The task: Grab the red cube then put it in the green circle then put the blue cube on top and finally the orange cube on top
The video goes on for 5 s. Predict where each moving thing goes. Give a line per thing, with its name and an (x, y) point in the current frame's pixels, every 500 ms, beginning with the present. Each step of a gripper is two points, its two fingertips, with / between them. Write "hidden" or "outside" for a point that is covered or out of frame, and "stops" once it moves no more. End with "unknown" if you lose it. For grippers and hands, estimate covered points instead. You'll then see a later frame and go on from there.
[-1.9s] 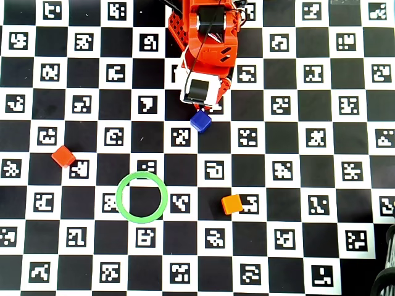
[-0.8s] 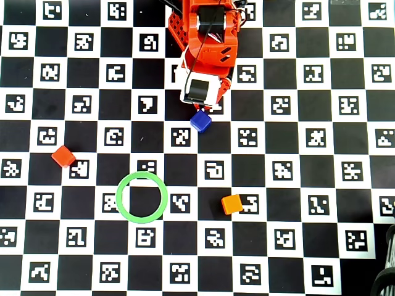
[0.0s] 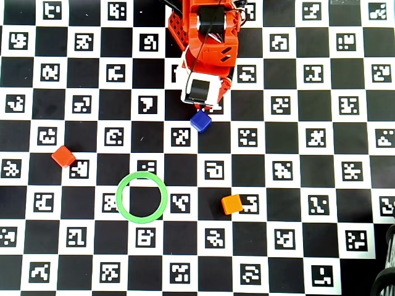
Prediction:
red robot gripper: (205, 107)/(199, 107) (193, 105)/(188, 104) (182, 103)/(177, 100) (128, 127)/(125, 111) (85, 144)/(86, 112) (65, 164)/(69, 127) (55, 180)/(65, 141) (51, 183)/(67, 145) (49, 183)/(69, 146) (48, 183)/(71, 148) (46, 180)/(73, 149)

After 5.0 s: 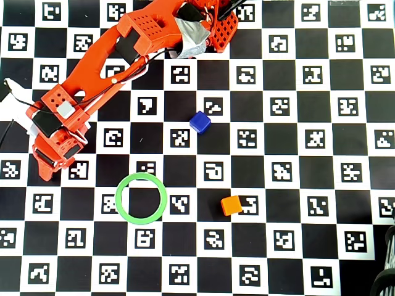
red robot gripper: (46, 180)/(73, 149) (52, 170)/(73, 148) (62, 160)/(74, 148) (57, 155)/(72, 139) (125, 186)/(130, 166) (136, 201)/(139, 180) (142, 211)/(144, 190) (142, 213)/(143, 194) (139, 213)/(141, 192) (137, 212)/(139, 190) (137, 216)/(139, 188)

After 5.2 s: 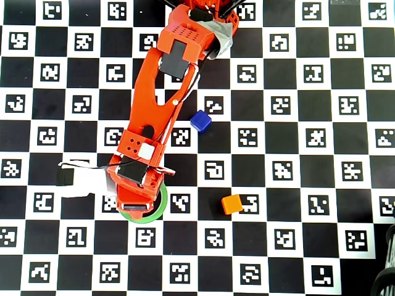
red robot gripper: (136, 218)/(139, 187) (135, 224)/(139, 186) (138, 202)/(143, 160) (159, 166)/(164, 123) (186, 156)/(190, 114) (199, 156)/(200, 114) (203, 155)/(200, 112) (211, 154)/(199, 113) (222, 151)/(197, 113) (227, 149)/(195, 113) (220, 146)/(195, 113)

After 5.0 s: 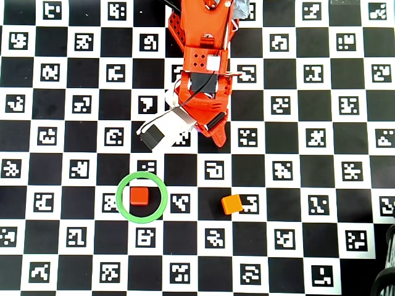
red robot gripper: (220, 146)/(195, 113) (215, 140)/(196, 115) (210, 134)/(197, 117) (171, 170)/(169, 152) (147, 192)/(149, 173) (140, 203)/(142, 184) (137, 208)/(139, 189) (136, 210)/(138, 191) (131, 213)/(134, 193) (132, 214)/(135, 193) (133, 212)/(137, 190)

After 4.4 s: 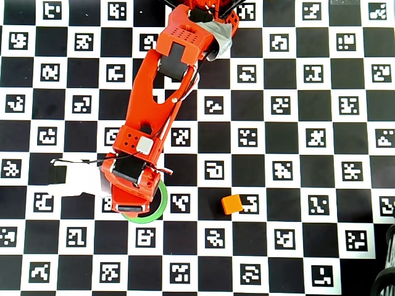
red robot gripper: (131, 214)/(135, 194) (133, 212)/(136, 190) (135, 211)/(138, 187) (146, 214)/(151, 183) (158, 218)/(165, 179) (177, 223)/(185, 180) (214, 235)/(225, 193) (223, 235)/(233, 194) (229, 237)/(235, 195) (239, 238)/(235, 195) (244, 237)/(234, 195)

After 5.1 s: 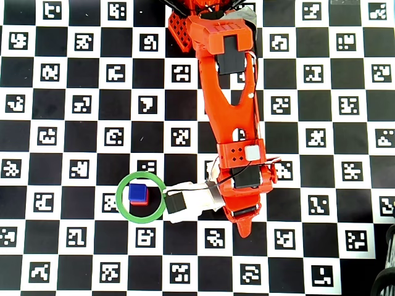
red robot gripper: (244, 237)/(233, 195) (239, 227)/(230, 193) (233, 216)/(228, 190) (228, 206)/(225, 187) (154, 198)/(156, 178) (141, 212)/(143, 191) (137, 212)/(140, 191) (136, 210)/(138, 190) (137, 207)/(139, 187) stops

